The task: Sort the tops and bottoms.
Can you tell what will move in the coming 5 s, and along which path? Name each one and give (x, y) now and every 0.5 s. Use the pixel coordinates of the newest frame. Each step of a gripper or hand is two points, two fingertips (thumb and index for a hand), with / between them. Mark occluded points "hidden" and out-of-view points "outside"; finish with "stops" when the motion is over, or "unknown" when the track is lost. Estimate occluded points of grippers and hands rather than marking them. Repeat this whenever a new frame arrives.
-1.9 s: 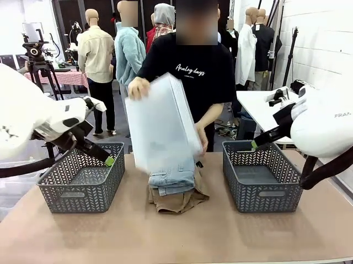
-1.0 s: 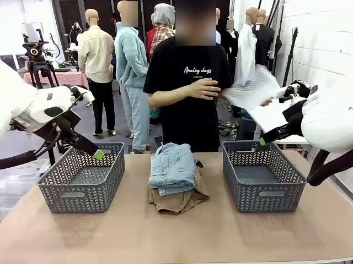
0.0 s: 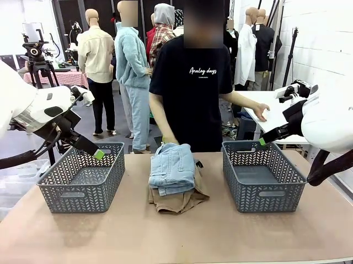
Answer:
hand on the left: (178, 147)/(174, 155) (168, 149)/(165, 157) (164, 151)/(161, 158) (164, 150)/(161, 158) (161, 150)/(158, 157) (162, 150)/(158, 157) (163, 151)/(160, 158) (160, 151)/(157, 158) (158, 150)/(154, 157) (155, 151)/(152, 158) (152, 151)/(148, 158)
hand on the right: (270, 109)/(266, 121) (250, 128)/(250, 135) (235, 141)/(236, 146) (226, 146)/(229, 152) (225, 147)/(227, 154) (226, 147)/(228, 155) (226, 147)/(228, 155) (219, 150)/(223, 156) (216, 150)/(220, 157) (215, 150)/(218, 157) (210, 151)/(213, 157)
robot's left gripper: (101, 156)/(84, 147) (101, 156)/(84, 147) (101, 156)/(84, 147) (101, 156)/(84, 147) (101, 156)/(84, 147) (101, 156)/(84, 147) (101, 156)/(84, 147) (101, 156)/(84, 147) (124, 148)/(108, 139) (165, 144)/(146, 140) (167, 143)/(148, 139)

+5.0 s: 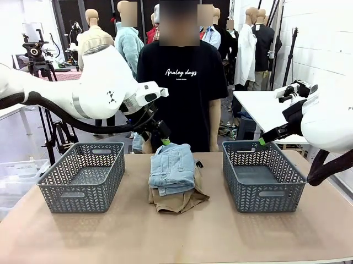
light blue denim shorts: (172, 169) (172, 169) (172, 169) (173, 170) (175, 171) (173, 169) (168, 140) (171, 120) (177, 118) stops
hand on the right: (210, 151)/(213, 157) (206, 151)/(208, 157) (207, 151)/(209, 157) (207, 151)/(210, 157) (207, 151)/(209, 157) (206, 151)/(209, 157) (207, 151)/(209, 157) (212, 150)/(214, 156) (218, 148)/(221, 155) (222, 147)/(225, 155) (224, 146)/(226, 153)
robot's left gripper: (167, 143)/(148, 139) (181, 153)/(162, 150) (185, 161)/(165, 159) (184, 163)/(168, 162) (179, 164)/(173, 163) (176, 162)/(175, 162) (172, 122)/(171, 122) (168, 66)/(167, 66) (168, 76)/(167, 75) stops

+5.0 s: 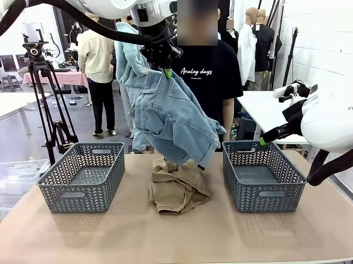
light blue denim shorts: (176, 118) (176, 118) (176, 118) (176, 118) (176, 118) (176, 118) (176, 118) (176, 118) (201, 108) (240, 117) (239, 127)
hand on the right: (224, 146)/(226, 153) (247, 145)/(252, 151) (283, 101)/(289, 108) (264, 107)/(269, 119) (259, 109)/(264, 123) (259, 109)/(263, 123) (258, 111)/(263, 124) (260, 111)/(264, 124) (261, 110)/(265, 123) (268, 108)/(270, 120) outside
robot's left gripper: (168, 75)/(167, 75) (168, 75)/(167, 75) (168, 75)/(167, 75) (168, 75)/(167, 75) (168, 75)/(167, 75) (168, 75)/(167, 75) (168, 75)/(167, 75) (169, 75)/(167, 75) (203, 63)/(201, 63) (226, 68)/(225, 68) (241, 89)/(239, 89)
robot's right gripper: (282, 136)/(261, 142) (282, 136)/(261, 142) (282, 136)/(261, 142) (282, 136)/(261, 142) (282, 136)/(261, 142) (282, 136)/(262, 141) (311, 122)/(289, 128) (350, 127)/(326, 131) (347, 126)/(323, 131) stops

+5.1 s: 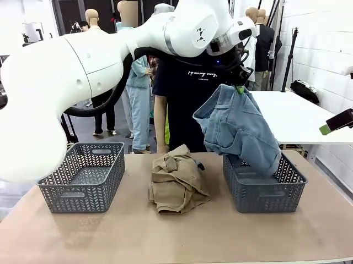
light blue denim shorts: (239, 129) (246, 132) (258, 145) (264, 161) (264, 162) (265, 166) stops
robot's left gripper: (241, 89)/(239, 89) (250, 89)/(249, 89) (269, 106)/(268, 106) (261, 136)/(260, 135) (259, 140)/(258, 140) (252, 159)/(251, 159) (257, 153)/(249, 151) (262, 142)/(248, 137) stops

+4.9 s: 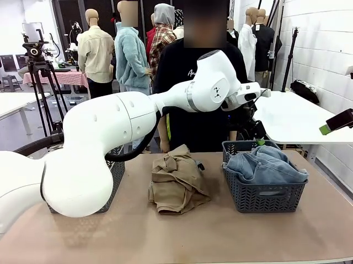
robot's left gripper: (263, 142)/(249, 137) (263, 142)/(249, 137) (267, 136)/(252, 131) (235, 116)/(220, 109) (188, 146)/(170, 138) (183, 155)/(164, 147) (166, 137)/(146, 131) (106, 131)/(87, 126) (117, 134)/(100, 130) (112, 134)/(95, 130) (112, 134)/(95, 130)
robot's right gripper: (347, 126)/(323, 131) (347, 126)/(323, 131) (347, 126)/(323, 131) (347, 126)/(323, 131) (347, 126)/(323, 131) (347, 126)/(323, 131) (347, 126)/(323, 131) (347, 126)/(323, 131) (345, 124)/(321, 130) (254, 92)/(242, 103) (192, 104)/(183, 114)

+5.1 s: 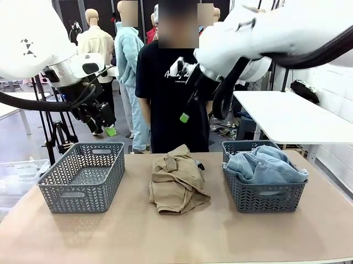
khaki garment: (178, 182) (178, 182) (178, 182) (178, 182) (178, 182) (178, 183) (178, 184) (177, 182) (182, 165) (188, 144) (182, 143)
robot's right gripper: (191, 108)/(182, 119) (191, 112)/(183, 123) (186, 141)/(177, 152) (179, 155)/(171, 166) (181, 157)/(172, 168) (180, 165)/(173, 175) (180, 169)/(176, 175) (178, 170)/(178, 171) (185, 133)/(184, 134) (199, 98)/(198, 99) (190, 98)/(189, 99)

